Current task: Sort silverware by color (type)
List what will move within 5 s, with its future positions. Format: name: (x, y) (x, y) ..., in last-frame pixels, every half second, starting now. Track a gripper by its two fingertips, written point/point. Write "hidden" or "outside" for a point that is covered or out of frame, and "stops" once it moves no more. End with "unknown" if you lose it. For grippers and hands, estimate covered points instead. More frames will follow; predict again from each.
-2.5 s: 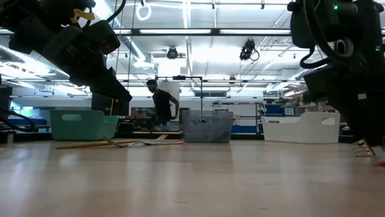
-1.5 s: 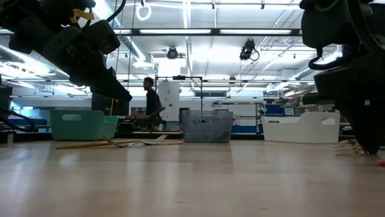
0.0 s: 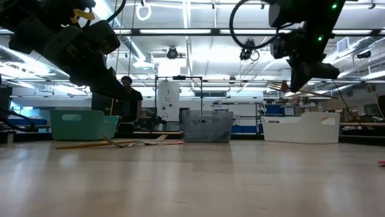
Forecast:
copper fork: (302, 92) (306, 99) (309, 106) (313, 113) hidden hidden hidden hidden hidden hidden hidden
robot's left gripper: (131, 99)/(128, 95) (131, 100)/(128, 96) (129, 101)/(126, 98) (129, 101)/(126, 98) (130, 101)/(127, 98) (130, 101)/(127, 98) (130, 101)/(127, 98) (129, 103)/(127, 99) (123, 119)/(123, 116) (125, 130)/(126, 129) (132, 141)/(134, 141)
robot's right gripper: (294, 91)/(293, 91) (297, 96)/(297, 96) (302, 112)/(302, 112) (303, 116)/(303, 115) (296, 120)/(296, 120) (293, 122)/(293, 120) (289, 117)/(289, 114) (258, 103)/(262, 104) (231, 88)/(234, 90) (219, 87)/(222, 89) (211, 90)/(214, 93)

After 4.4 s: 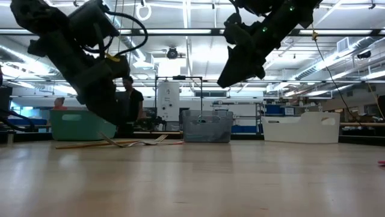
copper fork: (112, 143) (112, 142) (112, 142) (123, 125) (139, 99) (152, 74) (159, 46) (163, 22) (170, 16) (183, 17) (188, 18)
robot's left gripper: (125, 128)/(126, 126) (132, 139)/(134, 139) (131, 147)/(132, 148) (129, 145)/(129, 146) (150, 105)/(150, 105) (171, 66)/(171, 65) (175, 30)/(175, 29) outside outside outside outside
robot's right gripper: (219, 84)/(222, 86) (211, 91)/(215, 94) (210, 88)/(213, 92) (210, 88)/(213, 91) (204, 76)/(207, 79) (197, 63)/(200, 66) (190, 44)/(194, 47) (180, 28)/(185, 34) (179, 21)/(185, 26) (181, 16)/(188, 21) (184, 10)/(190, 14)

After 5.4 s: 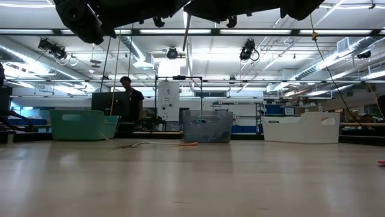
copper fork: (188, 19) (194, 27) (200, 32) (205, 48) (215, 62) (227, 78) (245, 93) (265, 97) (282, 101) (297, 106) (306, 109)
robot's left gripper: outside (200, 3)/outside (194, 18)/(198, 12) (191, 35)/(195, 29) (183, 63)/(186, 59) (171, 85)/(172, 83) stops
robot's right gripper: (186, 12)/(189, 14) (190, 25)/(191, 26) (196, 34)/(197, 35) (203, 56)/(205, 56) (214, 67)/(215, 66) (228, 86)/(228, 85) (246, 99)/(247, 98) (267, 102)/(267, 101) (285, 105)/(285, 104) (301, 110)/(301, 109) (308, 113)/(308, 112)

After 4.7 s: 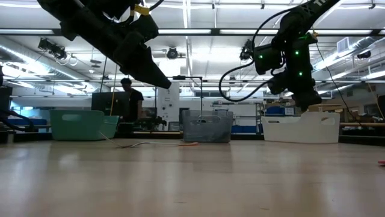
robot's left gripper: (169, 87)/(170, 85) (170, 86)/(171, 84) (172, 84)/(173, 81) (172, 84)/(173, 81) (172, 84)/(173, 81) (171, 85)/(172, 83) (159, 99)/(159, 97) (157, 104)/(158, 101) (158, 121)/(159, 120) (152, 137)/(153, 139) (148, 145)/(150, 147)
robot's right gripper: (305, 110)/(304, 109) (310, 116)/(310, 114) (304, 110)/(304, 109) (305, 116)/(305, 115) (304, 118)/(305, 117) (303, 114)/(304, 112) (284, 103)/(286, 101) (268, 99)/(271, 99) (259, 93)/(262, 94) (234, 77)/(237, 80) (218, 49)/(221, 54)

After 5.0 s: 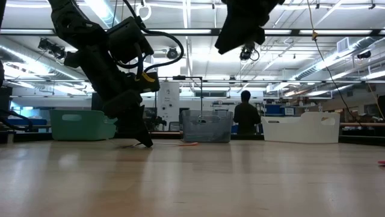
silver fork with orange handle tip: (148, 143) (149, 143) (147, 135) (143, 123) (139, 110) (127, 100) (113, 92) (98, 100) (89, 112) (86, 118) hidden
robot's left gripper: (148, 145)/(150, 147) (138, 151)/(138, 152) (132, 151)/(132, 151) (126, 141)/(126, 141) (132, 115)/(132, 116) (132, 91)/(133, 91) (112, 87)/(113, 87) (98, 101)/(99, 101) (87, 115)/(88, 115) (83, 121)/(84, 121) (82, 121)/(87, 123)
robot's right gripper: (218, 49)/(221, 54) (217, 23)/(220, 31) (221, 21)/(225, 29) (221, 39)/(225, 46) (219, 52)/(223, 58) (225, 62)/(229, 68) (226, 61)/(229, 68) (232, 53)/(234, 60) (237, 48)/(238, 56) stops

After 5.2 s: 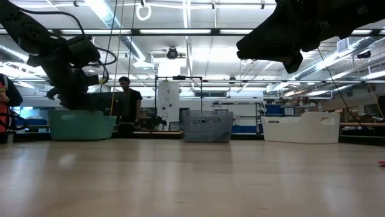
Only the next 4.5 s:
silver fork with red handle tip: (382, 163) (382, 163) (382, 163) (382, 163) (382, 163) (377, 159) (365, 155) (347, 152) (328, 148) (319, 146)
robot's left gripper: (85, 117)/(92, 119) (107, 100)/(113, 102) (124, 92)/(127, 93) (125, 88)/(127, 88) (126, 87)/(127, 85) (128, 84)/(129, 82) (128, 83)/(129, 79) (132, 76)/(131, 70) (133, 63)/(132, 55) (143, 74)/(142, 66)
robot's right gripper: (237, 48)/(238, 55) (269, 92)/(267, 95) (379, 139)/(363, 138) outside outside outside outside outside (363, 133)/(362, 133) (327, 128)/(327, 127)

